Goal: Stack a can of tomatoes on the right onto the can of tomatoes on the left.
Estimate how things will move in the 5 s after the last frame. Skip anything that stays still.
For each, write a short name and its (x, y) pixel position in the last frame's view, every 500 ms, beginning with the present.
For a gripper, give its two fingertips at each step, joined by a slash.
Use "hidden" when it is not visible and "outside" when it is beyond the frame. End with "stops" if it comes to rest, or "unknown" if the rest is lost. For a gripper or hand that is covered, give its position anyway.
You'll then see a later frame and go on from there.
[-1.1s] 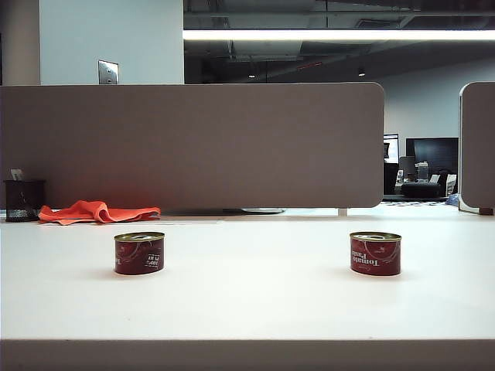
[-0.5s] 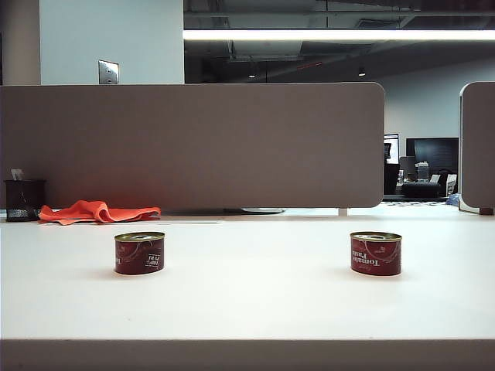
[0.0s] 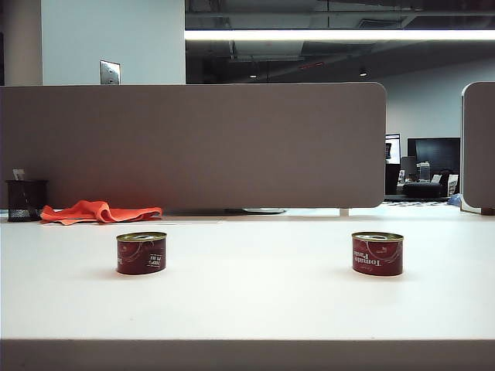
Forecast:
red tomato paste can: (376, 254) (376, 254) (376, 254) (376, 254) (376, 254) (376, 254) (375, 250) (351, 228) (202, 148) (159, 195) (143, 210)
robot's right gripper: outside outside (433, 48)/(440, 48) (365, 144)/(425, 145) (349, 209)/(412, 213) (353, 240)/(418, 242) (362, 240)/(410, 242) (342, 217)/(384, 221) (196, 107)/(236, 119) (144, 191)/(188, 189) (120, 198)/(167, 199)

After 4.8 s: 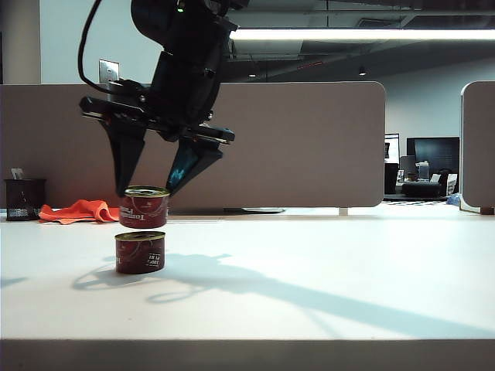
red tomato paste can: (144, 207) (141, 217) stops
robot's right gripper: (127, 196)/(173, 197) (112, 202)/(165, 203) (159, 89)/(203, 98) outside outside outside outside outside outside outside outside

